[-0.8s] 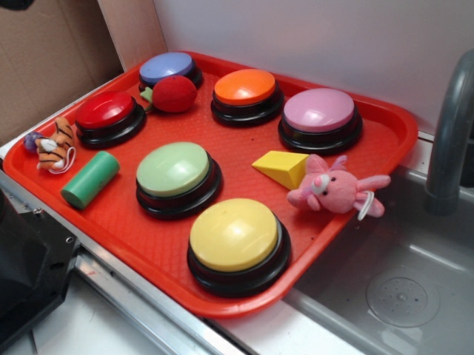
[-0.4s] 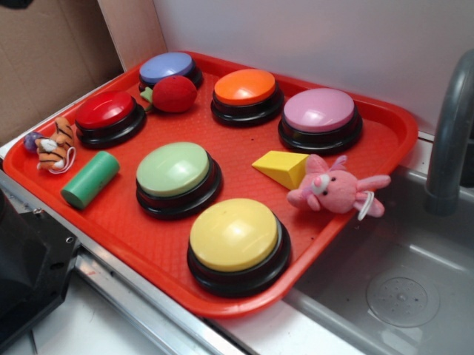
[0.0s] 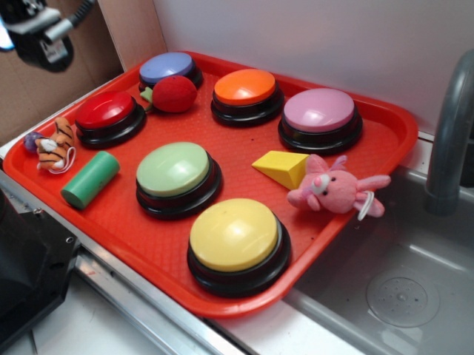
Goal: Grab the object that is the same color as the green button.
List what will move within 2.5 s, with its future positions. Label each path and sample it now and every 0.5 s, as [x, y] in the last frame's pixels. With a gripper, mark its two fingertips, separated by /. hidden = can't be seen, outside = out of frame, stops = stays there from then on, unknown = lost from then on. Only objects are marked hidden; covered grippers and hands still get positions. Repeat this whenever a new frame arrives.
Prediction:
green cylinder block: [90, 180] [90, 180] [90, 180] [90, 180] [88, 180] [82, 121]
robot's right gripper: [17, 52]/[58, 66] [36, 119]/[81, 134] [54, 164]/[95, 178] [74, 180]/[114, 194] [82, 187]/[112, 196] [82, 116]/[115, 123]

